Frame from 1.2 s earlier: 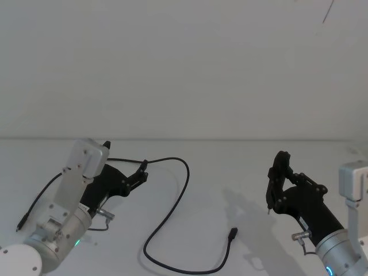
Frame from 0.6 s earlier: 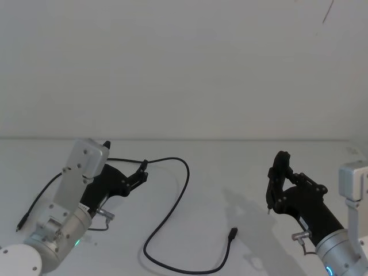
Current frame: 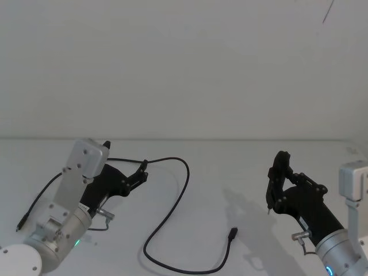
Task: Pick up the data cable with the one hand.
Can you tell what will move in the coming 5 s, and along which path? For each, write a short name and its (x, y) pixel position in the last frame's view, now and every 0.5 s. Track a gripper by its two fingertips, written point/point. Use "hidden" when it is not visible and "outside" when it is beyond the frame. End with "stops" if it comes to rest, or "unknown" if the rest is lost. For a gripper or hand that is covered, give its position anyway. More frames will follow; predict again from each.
robot's left gripper: (110, 140)/(147, 160) (111, 141)/(147, 161) (121, 146)/(155, 170) (137, 160)/(167, 190) (152, 180)/(175, 219) (168, 206)/(180, 254) (182, 235)/outside (195, 243)/outside (201, 237)/outside (202, 235)/outside (209, 236)/outside

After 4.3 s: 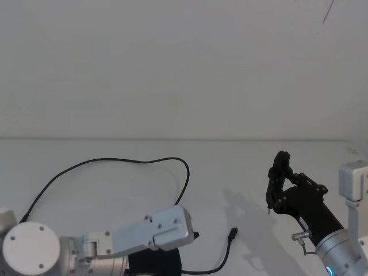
black data cable: (143, 208) (143, 208) (143, 208) (138, 203) (138, 201) (139, 196) (138, 187) (137, 179) stops
black electric screwdriver: (277, 180) (277, 180) (277, 180) (277, 180) (277, 180) (283, 159) (297, 140) (291, 131) (281, 128) (273, 127) (269, 127)
robot's left gripper: (201, 236)/outside (207, 235)/outside (213, 241)/(224, 272) (217, 251)/(221, 262) (217, 255)/(218, 258) (219, 246)/(220, 250) (217, 227)/(218, 231) (213, 209)/(214, 213) (212, 204)/(213, 207) stops
robot's right gripper: (273, 168)/(284, 165) (273, 168)/(284, 165) (273, 168)/(284, 165) (273, 168)/(284, 165) (273, 168)/(284, 165) (280, 151)/(291, 148) (295, 131)/(306, 128) (291, 121)/(301, 119) (279, 115)/(289, 112) (272, 115)/(282, 112) (267, 115)/(277, 112)

